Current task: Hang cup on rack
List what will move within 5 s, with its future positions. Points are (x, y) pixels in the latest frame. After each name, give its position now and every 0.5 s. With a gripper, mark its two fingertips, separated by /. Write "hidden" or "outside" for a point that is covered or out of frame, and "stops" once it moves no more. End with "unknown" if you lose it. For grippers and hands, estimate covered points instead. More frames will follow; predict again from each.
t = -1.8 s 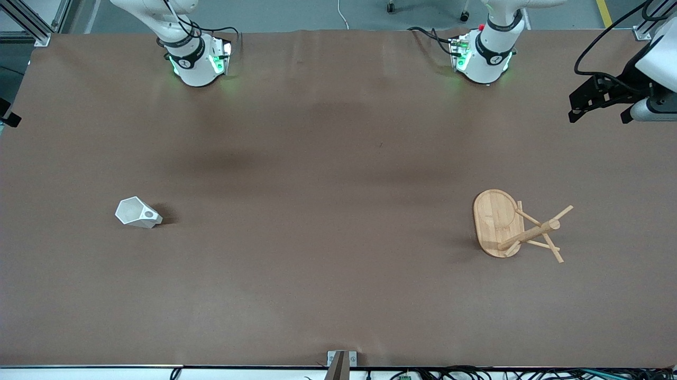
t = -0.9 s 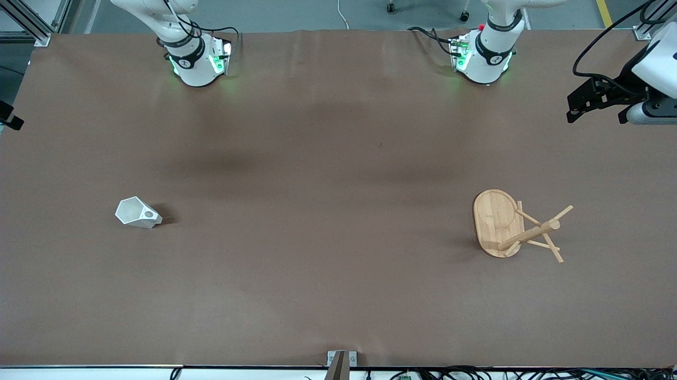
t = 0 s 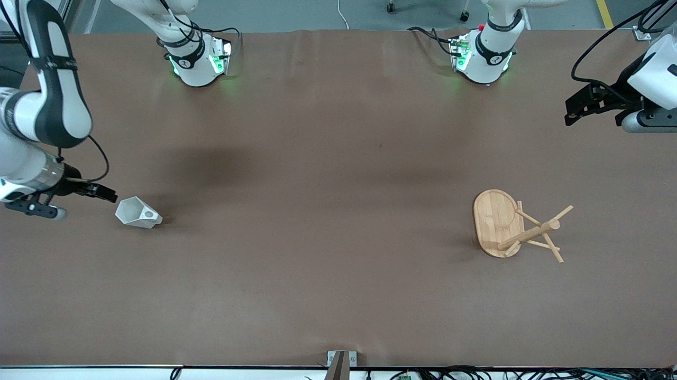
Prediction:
white faceted cup: (137, 212) (137, 212) (137, 212) (142, 213) (138, 207) (154, 188) (204, 163) (263, 124) (293, 111) (302, 107) (304, 105)
robot's left gripper: (568, 122)/(615, 122) (574, 121)/(621, 120) (576, 121)/(623, 120) (574, 121)/(620, 120) (572, 120)/(619, 120) (556, 118)/(603, 120) (445, 96)/(486, 115) (363, 83)/(395, 115) (331, 68)/(352, 104) (321, 64)/(341, 99) (312, 75)/(329, 108)
robot's right gripper: (84, 192)/(112, 199) (109, 200)/(135, 207) (118, 203)/(137, 208) (129, 207)/(131, 208) (126, 205)/(128, 205) (135, 190)/(137, 189) (198, 165)/(199, 164) (261, 129)/(261, 128) (295, 114)/(295, 113) (300, 110)/(300, 109) (302, 109)/(302, 108)

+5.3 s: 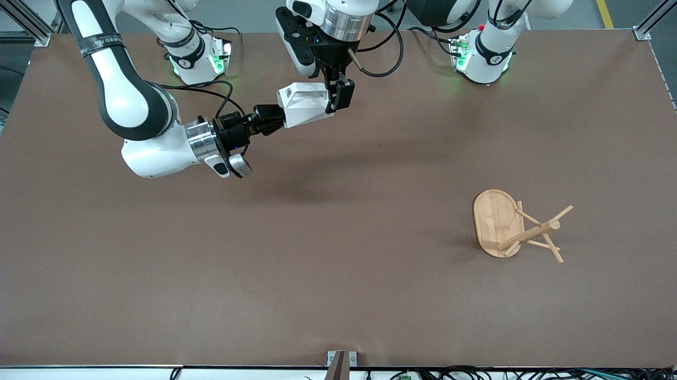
white faceted cup: (305, 105) (304, 103) (303, 102) (303, 105) (311, 116) (358, 150) (406, 177) (444, 185) (469, 183) (476, 192) (486, 200)
robot's left gripper: (313, 79)/(329, 111) (313, 87)/(328, 118) (312, 93)/(323, 116) (312, 96)/(323, 119) (319, 105)/(330, 128) (368, 132)/(386, 155) (400, 151)/(427, 167) (427, 161)/(458, 168) (457, 160)/(487, 165) (468, 172)/(494, 179) (482, 180)/(506, 189)
robot's right gripper: (302, 109)/(302, 107) (302, 106)/(302, 105) (300, 107)/(300, 106) (293, 107)/(293, 101) (199, 136)/(211, 128) (91, 168)/(122, 168) (7, 164)/(49, 169) outside/(22, 123) outside/(21, 117) outside/(26, 116) outside/(28, 116)

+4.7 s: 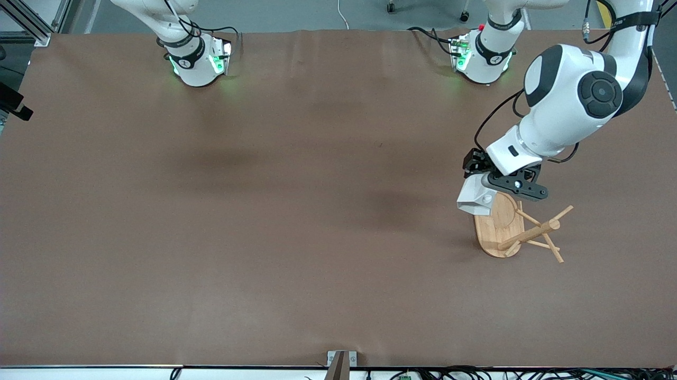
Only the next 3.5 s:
white faceted cup: (477, 195) (491, 203) (497, 208) (504, 213) (510, 215) (514, 221) (517, 228) (517, 229)
robot's left gripper: (468, 175)/(493, 183) (483, 183)/(507, 192) (483, 191)/(506, 200) (496, 194)/(520, 204) (503, 196)/(526, 205) (501, 194)/(533, 206) (503, 188)/(536, 195) (535, 159)/(574, 161)

